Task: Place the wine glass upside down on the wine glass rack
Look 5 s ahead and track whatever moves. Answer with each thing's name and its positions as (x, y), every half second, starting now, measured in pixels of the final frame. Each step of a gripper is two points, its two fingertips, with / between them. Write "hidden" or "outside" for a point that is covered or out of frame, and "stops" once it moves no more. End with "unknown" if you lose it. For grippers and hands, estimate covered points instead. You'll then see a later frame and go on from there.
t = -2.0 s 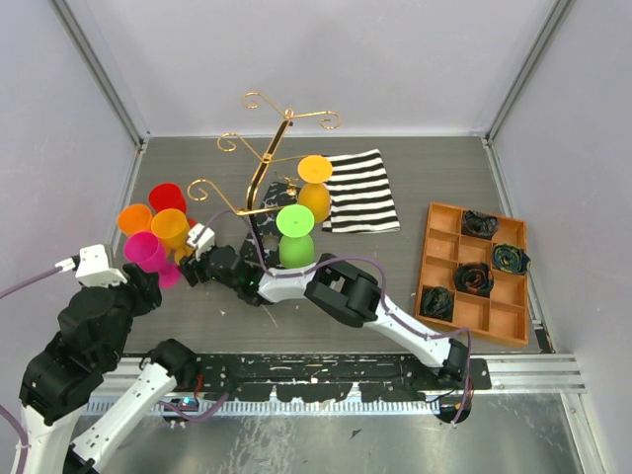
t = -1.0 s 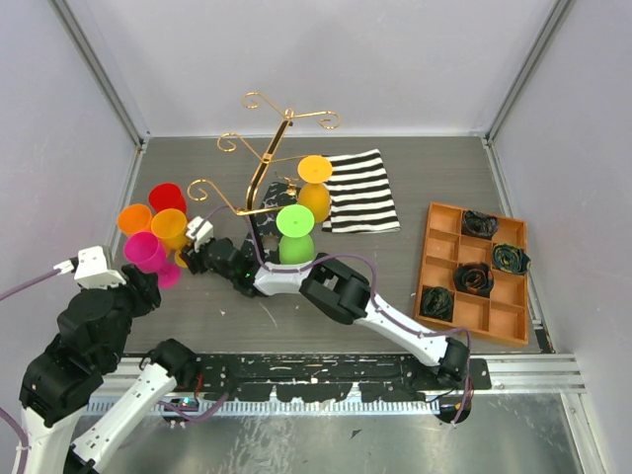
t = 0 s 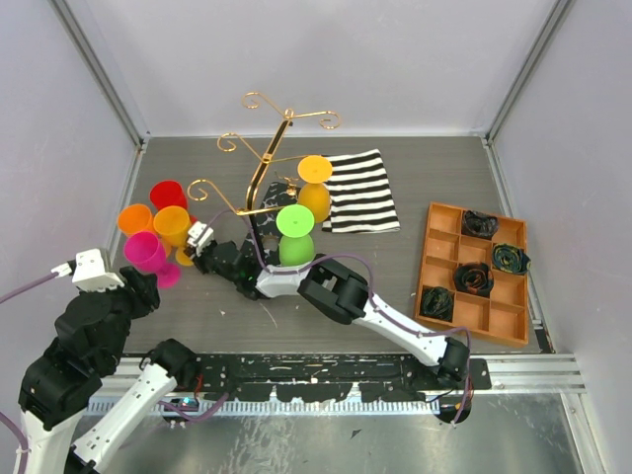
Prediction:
yellow wine glass: (175, 231) (189, 243) (204, 271) (219, 281) (223, 282) (220, 281) (218, 281) (220, 280) (224, 284) (228, 296) (245, 298)
robot's left gripper: (131, 278)/(152, 273) (131, 278)/(152, 273) (130, 279)/(152, 273) (129, 279)/(151, 273) (129, 279)/(151, 273) (129, 279)/(151, 273) (129, 279)/(151, 273) (129, 279)/(151, 273) (130, 277)/(159, 270) (121, 269)/(156, 262) (140, 270)/(174, 264)
robot's right gripper: (185, 251)/(187, 249) (199, 263)/(200, 262) (216, 289)/(218, 287) (228, 300)/(231, 296) (227, 300)/(234, 291) (223, 298)/(231, 290) (221, 296)/(227, 289) (223, 294)/(226, 292) (234, 298)/(236, 296) (234, 314)/(235, 311) (251, 330)/(253, 326)

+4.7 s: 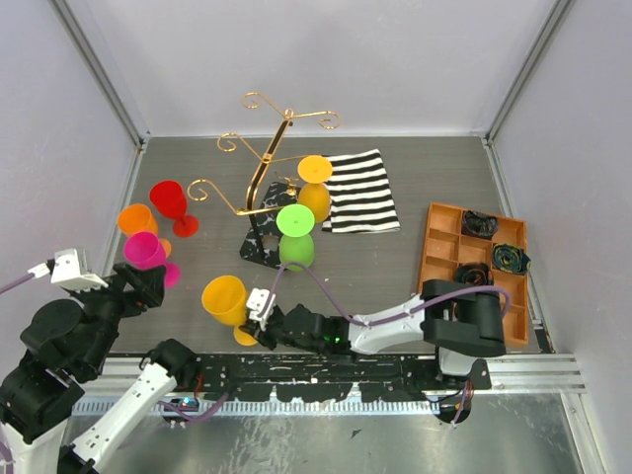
yellow wine glass: (228, 305) (260, 291) (296, 275) (334, 259) (355, 258) (372, 256) (386, 255) (391, 256) (387, 261) (384, 265) (379, 269)
robot's left gripper: (128, 272)/(162, 264) (149, 267)/(181, 264) (188, 261)/(215, 260) (224, 266)/(244, 262) (256, 271)/(273, 268) (298, 289)/(318, 297) (323, 283)/(337, 287) (333, 277)/(342, 280) (336, 277)/(342, 278) (341, 277)/(341, 277) (327, 267)/(327, 267)
robot's right gripper: (240, 327)/(241, 323) (263, 320)/(265, 316) (290, 294)/(292, 291) (320, 281)/(323, 278) (334, 280)/(337, 277) (341, 279)/(344, 277) (348, 269)/(351, 267) (343, 273)/(345, 270) (340, 274)/(343, 271) (342, 274)/(345, 270) (341, 284)/(354, 268)

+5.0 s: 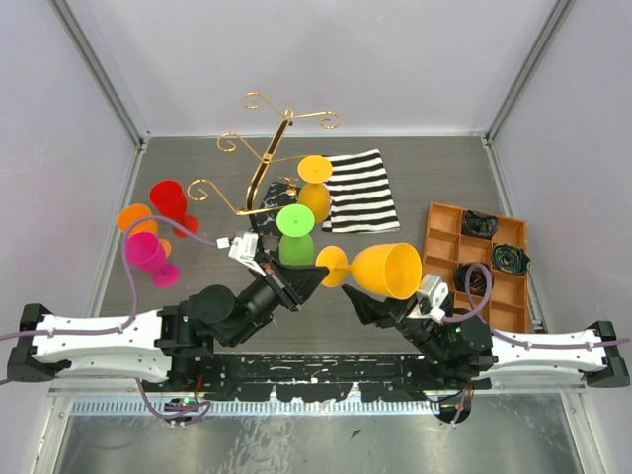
yellow wine glass: (378, 270) (337, 258) (295, 247) (295, 272) (301, 297) (308, 305) (314, 313) (316, 315) (317, 316) (320, 315) (326, 312)
robot's left gripper: (325, 266)/(325, 266) (260, 234)/(260, 234) (237, 226)/(237, 226) (229, 229)/(229, 229) (263, 253)/(263, 253) (284, 267)/(284, 267) (286, 267)/(286, 267) (289, 268)/(289, 268) (288, 266)/(288, 266) (291, 266)/(291, 266) (286, 249)/(296, 269)
robot's right gripper: (341, 285)/(355, 269) (340, 298)/(355, 280) (337, 296)/(362, 279) (340, 311)/(361, 288) (318, 296)/(338, 271) (292, 300)/(308, 284) (286, 291)/(297, 281) (290, 290)/(296, 283) (290, 287)/(295, 282) (295, 282)/(296, 281) (300, 281)/(301, 279)

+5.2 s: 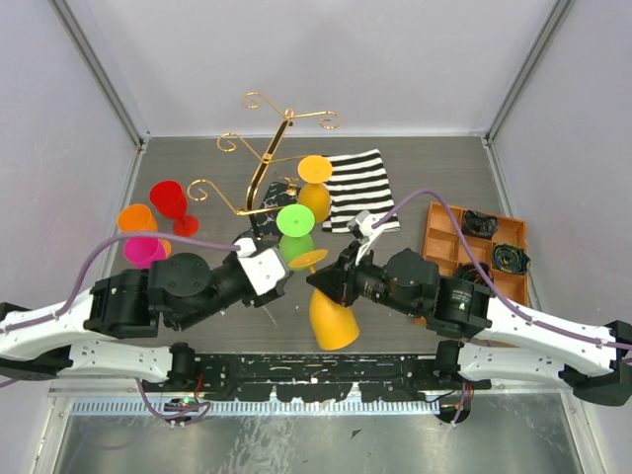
yellow wine glass: (330, 310) (346, 295) (369, 266) (383, 249) (384, 248) (383, 252) (378, 245) (368, 224) (350, 199) (336, 176) (326, 168)
green wine glass: (296, 238) (296, 238) (296, 238) (296, 238) (296, 238) (296, 238) (290, 243) (283, 254) stops
yellow wine glass: (314, 190) (314, 190) (314, 190) (314, 190) (314, 190) (314, 190) (312, 195) (309, 204) stops
robot's left gripper: (278, 242)/(293, 270) (245, 208)/(274, 229) (229, 170)/(263, 184) (231, 177)/(261, 188) (243, 180)/(268, 188) (253, 183)/(261, 186) (251, 186)/(258, 189) (245, 196)/(252, 199) stops
robot's right gripper: (309, 276)/(311, 275) (331, 263)/(334, 261) (358, 232)/(361, 231) (381, 210)/(384, 210) (377, 216)/(379, 216) (376, 220)/(378, 220) (371, 214)/(374, 213) (363, 197)/(365, 196) (343, 172)/(345, 170) (330, 156)/(332, 155) (319, 149)/(321, 147)

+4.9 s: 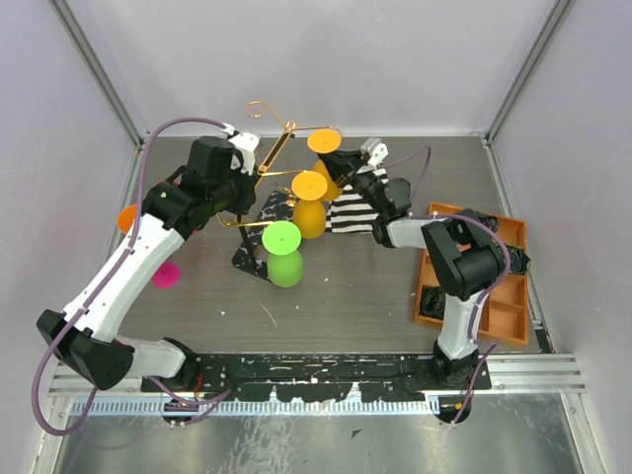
robot's left gripper: (246, 195)/(253, 198) (245, 197)/(259, 202) (244, 194)/(260, 200) (243, 194)/(259, 199) (243, 194)/(259, 199) (243, 195)/(259, 201) (243, 195)/(260, 200) (243, 195)/(259, 201) (234, 188)/(255, 195) (219, 185)/(245, 194) (181, 187)/(213, 192)
robot's right gripper: (320, 151)/(322, 149) (316, 145)/(318, 144) (317, 139)/(319, 138) (323, 135)/(325, 134) (330, 141)/(333, 140) (328, 146)/(330, 144) (323, 147)/(325, 145) (320, 151)/(330, 143) (321, 161)/(337, 150) (329, 162)/(348, 150) (350, 171)/(371, 162)

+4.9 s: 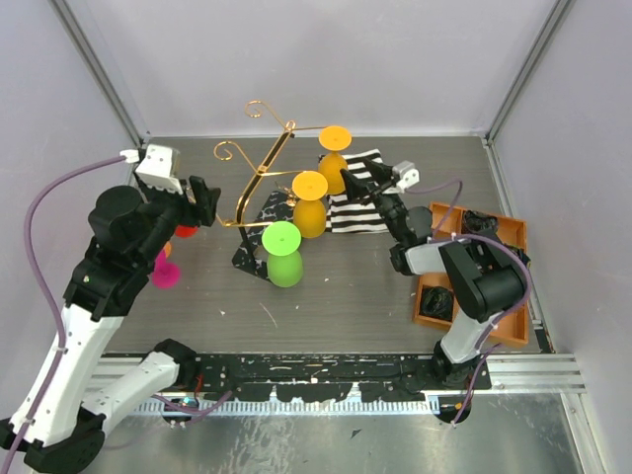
yellow wine glass: (333, 164) (333, 164) (333, 164) (333, 163) (334, 163) (334, 157) (332, 150) (328, 146) stops
gold wine glass rack: (262, 201) (262, 201) (262, 201) (262, 201) (262, 201) (273, 204) (289, 207) (300, 208) stops
green wine glass: (283, 254) (283, 254) (283, 254) (283, 254) (284, 254) (306, 254) (339, 247) (369, 234) (383, 227) stops
yellow wine glass: (309, 204) (309, 204) (309, 204) (309, 204) (309, 204) (321, 200) (335, 193) (346, 187) (351, 183) stops
robot's left gripper: (187, 181)/(219, 188) (161, 222)/(193, 225) (190, 270)/(214, 264) (206, 262)/(227, 248) (218, 245)/(237, 229) (234, 253)/(253, 238) (265, 262)/(288, 252) (289, 254)/(312, 245) (305, 251)/(328, 244) (256, 250)/(284, 242) (203, 252)/(237, 244)
robot's right gripper: (342, 168)/(363, 158) (372, 178)/(397, 175) (372, 223)/(393, 224) (369, 235)/(390, 236) (367, 239)/(387, 240) (365, 242)/(385, 243) (380, 243)/(403, 247) (402, 248)/(426, 257) (409, 253)/(433, 263) (412, 254)/(440, 268) (388, 261)/(417, 270)

